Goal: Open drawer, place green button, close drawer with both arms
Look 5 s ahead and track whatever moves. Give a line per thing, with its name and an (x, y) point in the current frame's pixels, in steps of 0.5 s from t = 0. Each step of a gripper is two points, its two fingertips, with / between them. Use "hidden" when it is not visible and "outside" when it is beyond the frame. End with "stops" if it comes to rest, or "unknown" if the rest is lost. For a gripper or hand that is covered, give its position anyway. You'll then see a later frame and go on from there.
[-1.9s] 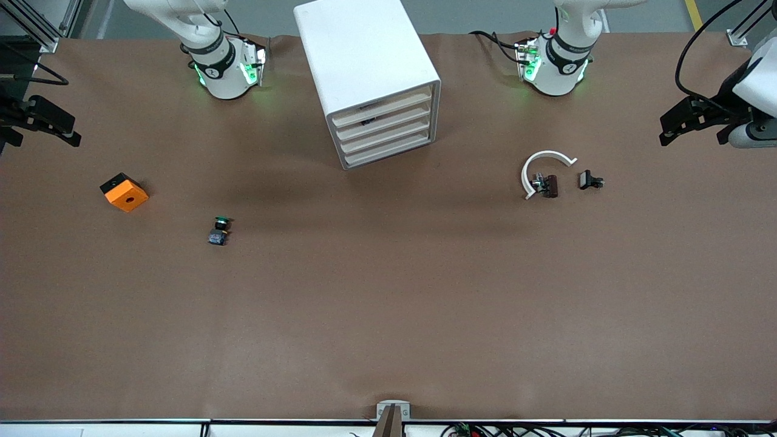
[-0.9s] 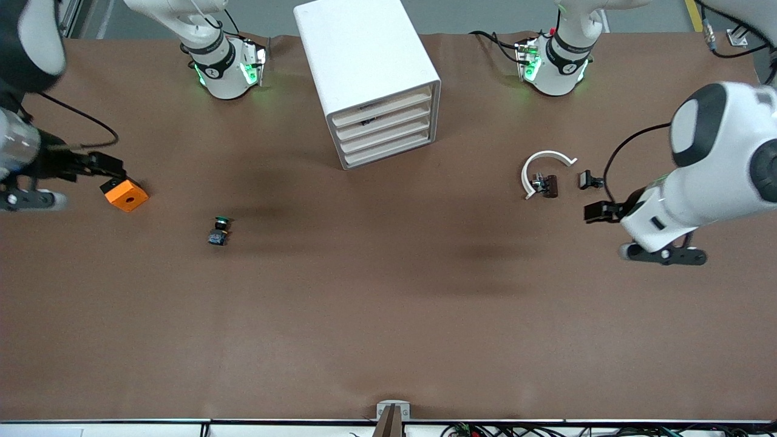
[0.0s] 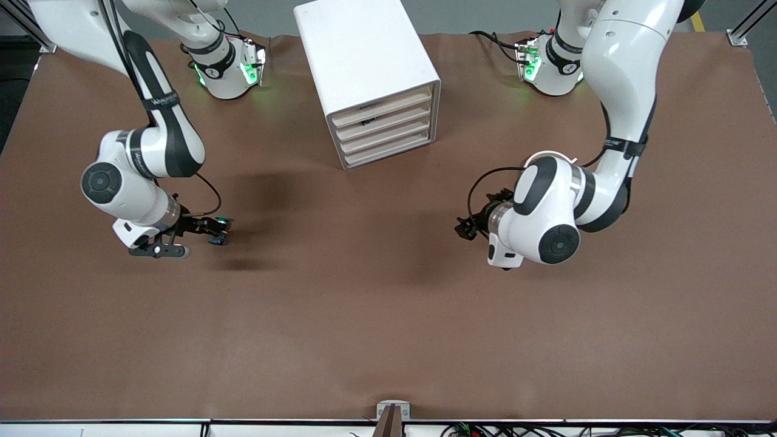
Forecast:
green push button: (220, 231) (220, 231) (220, 231) (220, 231) (220, 231) (216, 231) (200, 234) (185, 235) (195, 230) (261, 206) (336, 181)
white cabinet drawer: (376, 117) (376, 117) (376, 117) (376, 117) (376, 117) (376, 117) (376, 117) (376, 117) (376, 117) (386, 134) (391, 150)
robot's left gripper: (461, 220)/(488, 199) (432, 214)/(452, 186) (420, 206)/(430, 175) (401, 194)/(406, 164) (388, 181)/(390, 152) (385, 164)/(384, 138) (380, 152)/(378, 129) (379, 140)/(378, 129) (379, 134)/(378, 132) (389, 158)/(389, 156) (395, 172)/(394, 170)
robot's right gripper: (182, 233)/(215, 234) (196, 236)/(227, 237) (207, 234)/(228, 235) (212, 234)/(225, 235) (212, 234)/(226, 235) (213, 233)/(226, 233) (198, 233)/(213, 233) (179, 240)/(195, 239) (187, 234)/(206, 233) (252, 208)/(270, 213) (328, 176)/(342, 187)

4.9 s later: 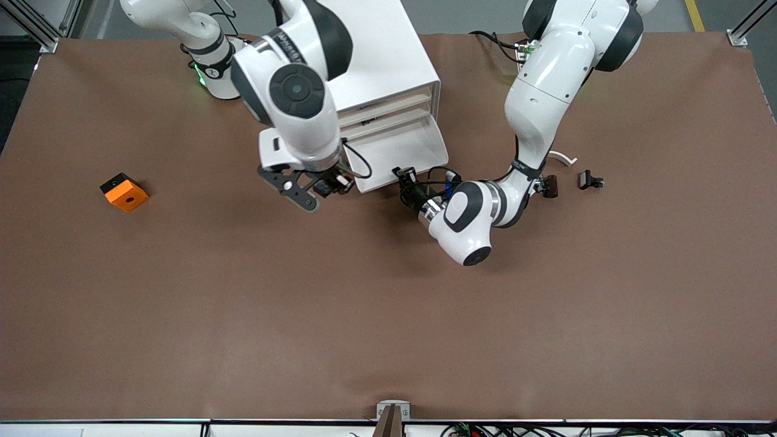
green push button: (333, 182) (368, 175) (378, 169) (385, 167) (389, 168) (391, 169) (391, 169) (391, 169) (391, 169) (391, 169) (388, 162)
robot's left gripper: (394, 172)/(394, 169) (393, 187)/(391, 180) (398, 210)/(393, 184) (436, 238)/(430, 206) (452, 254)/(461, 218) (455, 252)/(483, 229) (445, 250)/(477, 238) (422, 229)/(451, 218) (412, 207)/(440, 199) (404, 194)/(432, 186) (399, 184)/(427, 176)
robot's right gripper: (321, 178)/(335, 188) (361, 170)/(371, 182) (371, 162)/(379, 175) (380, 161)/(388, 174) (382, 164)/(390, 176) (386, 164)/(393, 175) (384, 159)/(396, 178) (379, 146)/(397, 174) (356, 126)/(380, 155) (278, 119)/(318, 135) (150, 136)/(197, 136)

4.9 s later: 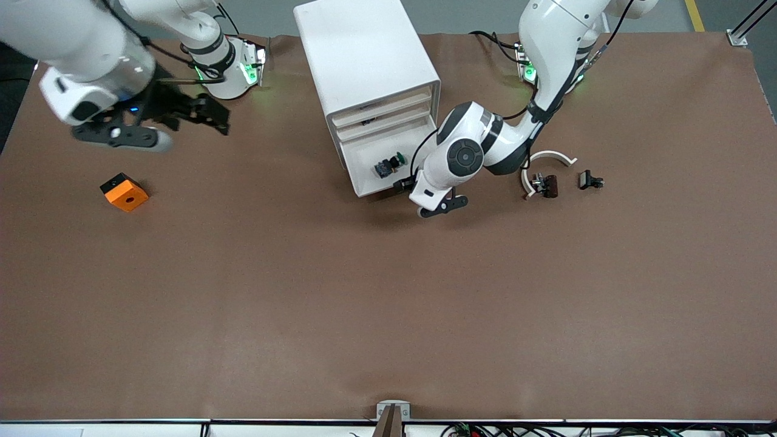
green push button: (390, 165) (384, 151) (379, 137) hidden hidden hidden hidden hidden hidden hidden hidden
white cabinet drawer: (392, 153) (386, 138) (380, 125) (377, 119) stops
robot's left gripper: (401, 188)/(429, 179) (390, 175)/(419, 168) (381, 159)/(409, 153) (379, 151)/(408, 144) (377, 146)/(405, 138) (375, 157)/(403, 147) (439, 229)/(468, 212) (520, 263)/(552, 244) (606, 231)/(646, 214) (650, 190)/(698, 177) (655, 157)/(704, 146)
robot's right gripper: (179, 127)/(225, 130) (69, 153)/(119, 150) (38, 154)/(90, 153) (34, 147)/(86, 146) (31, 132)/(84, 130) (34, 132)/(87, 131) (45, 128)/(96, 126) stops

